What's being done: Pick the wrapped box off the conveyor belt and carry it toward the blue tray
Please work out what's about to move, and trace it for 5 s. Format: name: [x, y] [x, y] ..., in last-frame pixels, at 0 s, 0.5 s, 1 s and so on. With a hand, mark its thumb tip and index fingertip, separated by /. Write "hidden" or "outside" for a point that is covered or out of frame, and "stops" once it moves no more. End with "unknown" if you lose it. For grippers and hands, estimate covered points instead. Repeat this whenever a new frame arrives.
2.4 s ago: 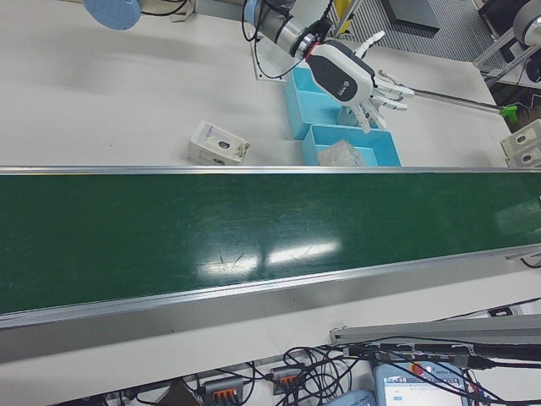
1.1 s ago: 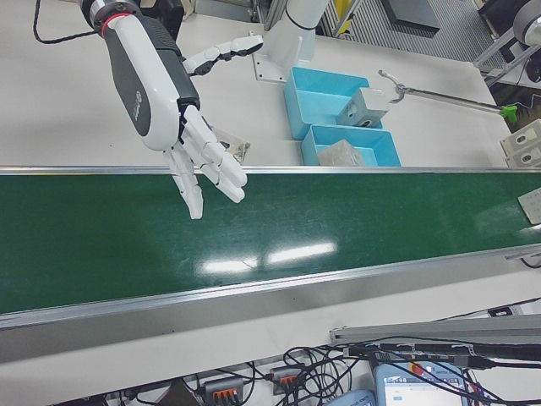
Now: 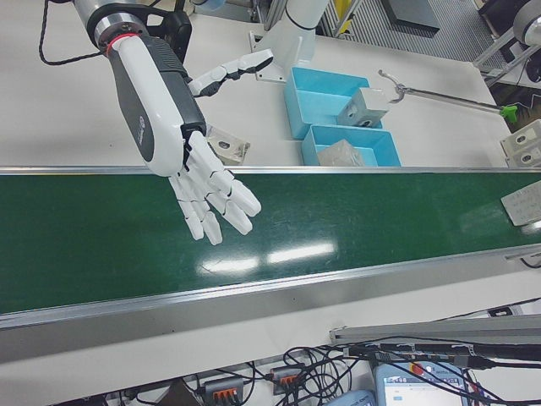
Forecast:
plastic-wrapped white box: [529, 203] [524, 202] [518, 200] [513, 200] [507, 200] [501, 201] [492, 201] [483, 202] [475, 202] [466, 202] [456, 203]
five-fingered robot hand: [271, 55]/[258, 211] [264, 59]/[248, 217] [256, 63]/[238, 222] [268, 58]/[259, 210] [279, 53]/[280, 197] [289, 49]/[294, 183] [289, 47]/[278, 157] [288, 45]/[262, 132] [286, 47]/[267, 147] [283, 51]/[289, 193] [259, 79]/[256, 222]

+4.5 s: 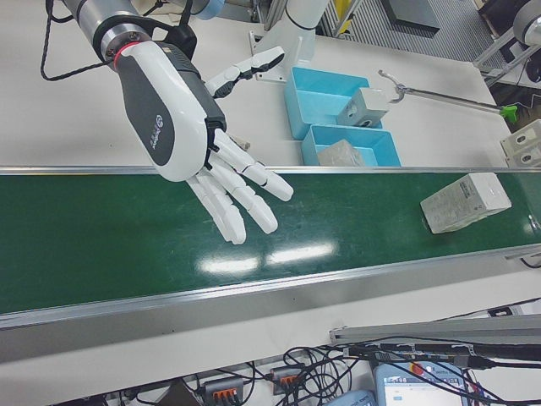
plastic-wrapped white box: [466, 202] [455, 203] [444, 204] [434, 204] [423, 205] [411, 205] [400, 206] [387, 206] [375, 207] [359, 208] [344, 208]
five-fingered robot hand: [282, 52]/[290, 195] [258, 80]/[254, 224] [237, 103]/[228, 244] [237, 105]/[237, 229] [237, 105]/[243, 221] [238, 102]/[242, 228] [240, 100]/[242, 231] [244, 102]/[243, 230] [247, 104]/[245, 229] [265, 109]/[270, 238] [282, 115]/[293, 245]

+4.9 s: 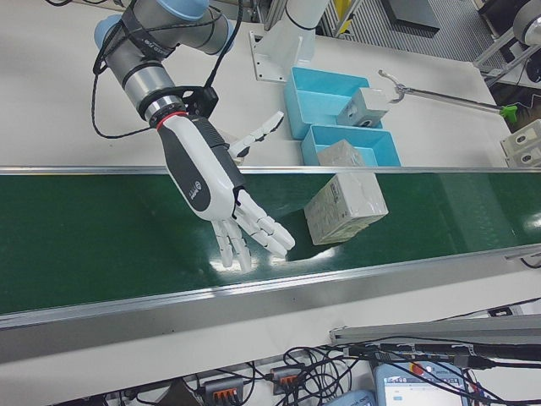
plastic-wrapped white box: [346, 208] [330, 208] [315, 209] [300, 209] [292, 204] [284, 199] [276, 194] [265, 188] [254, 182] [261, 174] [268, 165]
five-fingered robot hand: [281, 114]/[292, 245] [288, 122]/[299, 244] [294, 130]/[305, 242] [300, 139]/[311, 240] [304, 123]/[314, 219] [309, 108]/[317, 198] [313, 92]/[319, 177] [288, 111]/[290, 208] [262, 132]/[258, 240] [276, 132]/[265, 206] [292, 132]/[274, 169]

